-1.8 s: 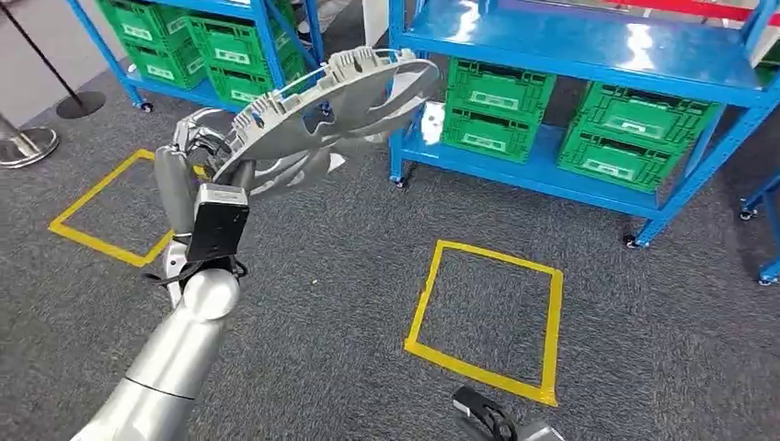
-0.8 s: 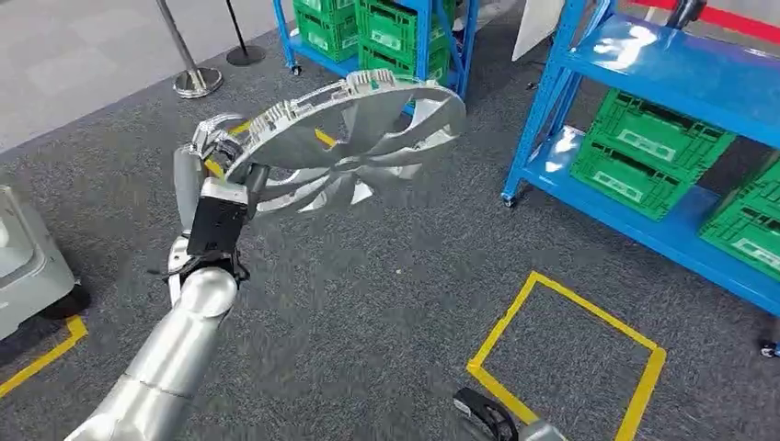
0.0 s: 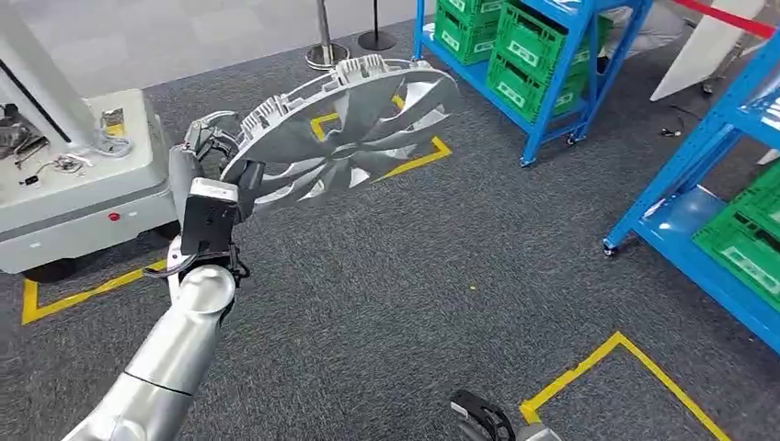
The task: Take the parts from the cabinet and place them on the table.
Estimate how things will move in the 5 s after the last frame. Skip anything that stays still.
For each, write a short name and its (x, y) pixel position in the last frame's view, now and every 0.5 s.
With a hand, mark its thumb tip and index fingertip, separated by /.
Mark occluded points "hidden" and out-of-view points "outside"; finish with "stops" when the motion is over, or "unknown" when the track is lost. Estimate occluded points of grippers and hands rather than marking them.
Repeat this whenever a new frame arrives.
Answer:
silver plastic hubcap: (341, 136) (349, 151) (346, 149) (342, 147) (344, 149) (346, 153) (343, 156) (340, 155) (342, 156) (343, 160) (335, 154)
left robot hand: (256, 163)/(236, 116) (256, 168)/(239, 119) (255, 169)/(238, 120) (254, 169)/(237, 120) (254, 170)/(239, 121) (256, 171)/(242, 122) (255, 172)/(241, 124) (254, 173)/(241, 125) stops
right robot hand: (458, 422)/(473, 436) (461, 422)/(475, 436) (459, 421)/(473, 436) (457, 420)/(471, 435) (457, 420)/(472, 435) (458, 420)/(473, 435) (456, 416)/(470, 432) (452, 409)/(463, 428) stops

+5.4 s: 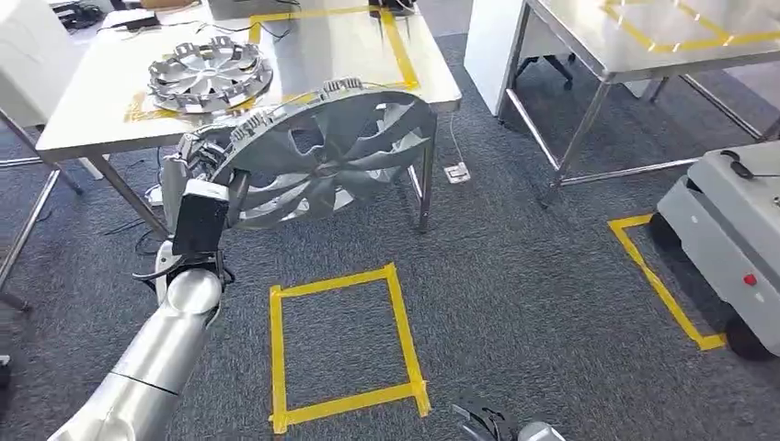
silver plastic hubcap: (324, 158) (336, 171) (346, 160) (345, 161) (344, 162) (342, 161) (341, 151) (340, 141) (342, 151) (339, 168) (317, 227)
left robot hand: (241, 172)/(233, 128) (268, 183)/(256, 143) (269, 171)/(260, 130) (271, 171)/(260, 130) (272, 171)/(260, 129) (273, 170)/(261, 127) (274, 162)/(262, 116) (275, 154)/(263, 105) (271, 162)/(258, 113) (262, 175)/(253, 121) (252, 179)/(251, 112)

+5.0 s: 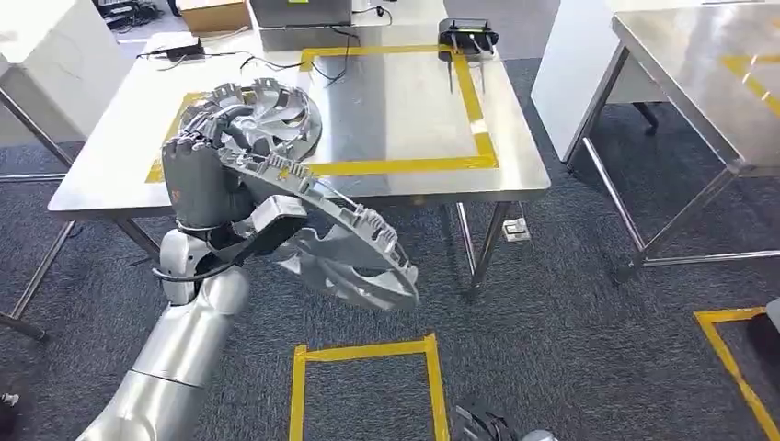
silver plastic hubcap: (317, 227) (312, 225) (308, 223) (302, 235) (296, 250) (275, 247) (261, 246) (254, 243) (244, 246) (239, 246) (234, 225)
left robot hand: (252, 179)/(251, 112) (251, 180)/(250, 113) (249, 180)/(249, 113) (242, 175)/(241, 107) (234, 168)/(232, 99) (217, 161)/(213, 116) (195, 161)/(201, 119) (189, 163)/(200, 123) (182, 167)/(203, 131) (179, 168)/(202, 134) (182, 142)/(147, 81)
human hand: outside outside outside outside (341, 18)/(350, 24) (353, 21)/(362, 28) (364, 22)/(373, 29) (360, 21)/(368, 28) stops

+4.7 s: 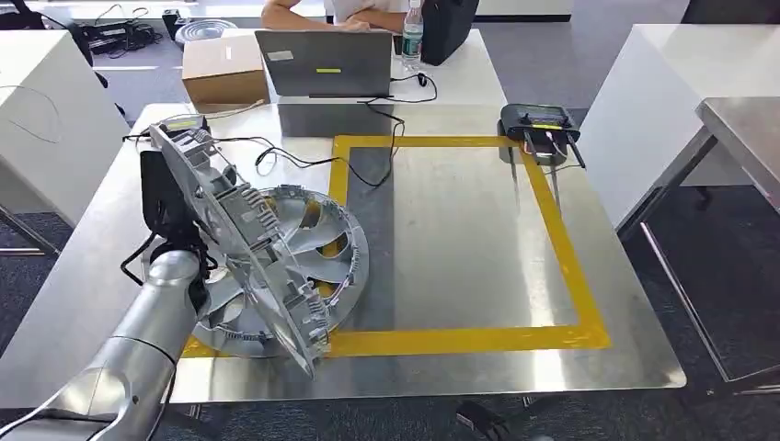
silver plastic hubcap: (238, 245) (232, 212) (199, 146) (181, 124) (165, 133) (167, 152) (170, 162) (176, 169) (172, 165) (161, 155) (145, 141)
left robot hand: (177, 168)/(201, 134) (185, 125)/(111, 45) (149, 58)/(43, 2) (126, 25)/(53, 0) (110, 33)/(45, 0) (111, 48)/(28, 2) (116, 59)/(22, 2) (129, 69)/(36, 3) (116, 64)/(31, 7) (95, 62)/(23, 14) (74, 70)/(21, 24)
human hand: (361, 23)/(369, 29) (357, 22)/(365, 28) (358, 22)/(366, 28) (357, 22)/(365, 28) (357, 22)/(364, 28) (344, 24)/(352, 30) (357, 28)/(363, 37) (339, 32)/(345, 42) (341, 34)/(347, 43) (343, 34)/(349, 43) (335, 33)/(341, 43)

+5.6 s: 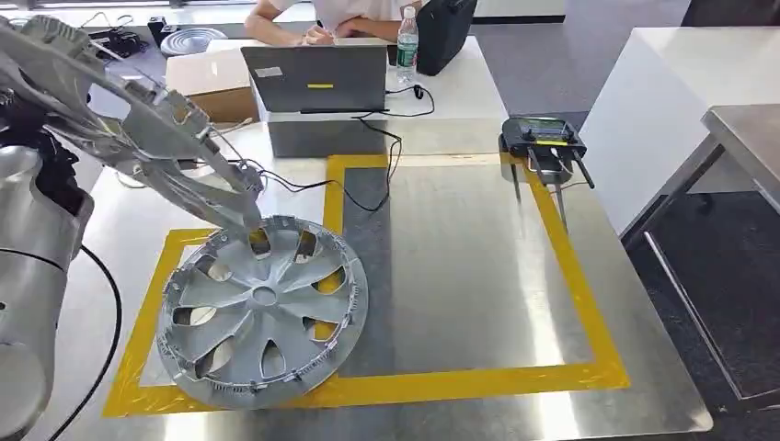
silver plastic hubcap: (126, 124) (149, 142) (166, 160) (143, 181) (89, 195) (118, 182) (147, 170) (154, 160) (147, 152) (158, 134) (221, 80)
left robot hand: (49, 79)/(18, 37) (100, 70)/(54, 18) (133, 69)/(78, 14) (90, 96)/(52, 76) (38, 109)/(21, 153) (59, 95)/(33, 127) (81, 81)/(46, 102) (87, 73)/(50, 90) stops
human hand: (325, 33)/(331, 43) (311, 32)/(317, 42) (301, 33)/(308, 42) (296, 37)/(300, 41) (226, 34)/(213, 33) (196, 71)/(194, 77) (166, 107)/(176, 121) (151, 116)/(165, 137) (147, 106)/(160, 135) (154, 98)/(159, 128) (191, 70)/(168, 87)

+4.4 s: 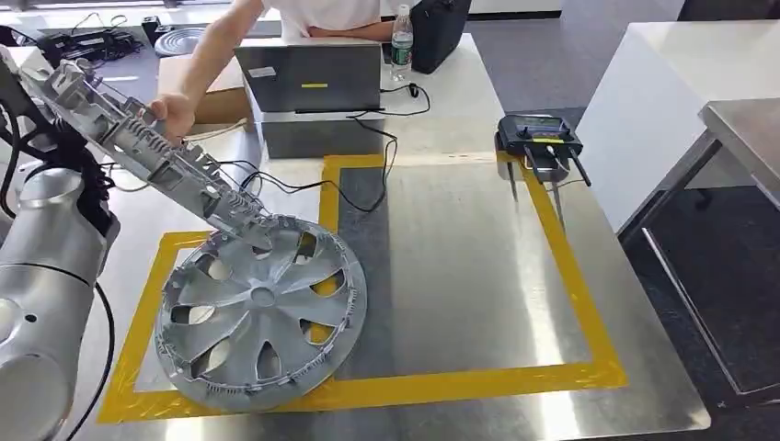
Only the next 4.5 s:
silver plastic hubcap: (152, 152) (183, 58) (372, 164) (403, 204) (424, 228) (428, 229) (430, 227) (417, 215) (410, 199) (400, 176)
left robot hand: (83, 68)/(46, 85) (88, 68)/(52, 84) (88, 71)/(51, 88) (90, 71)/(54, 88) (92, 71)/(56, 86) (94, 71)/(57, 83) (89, 66)/(51, 77) (98, 66)/(62, 75) (107, 67)/(71, 74) (113, 69)/(77, 74)
human hand: (154, 107)/(165, 139) (156, 61)/(136, 83) (329, 107)/(296, 104) outside outside outside (295, 46)/(305, 50) (287, 41)/(297, 46) (280, 29)/(290, 34) (273, 16)/(283, 21)

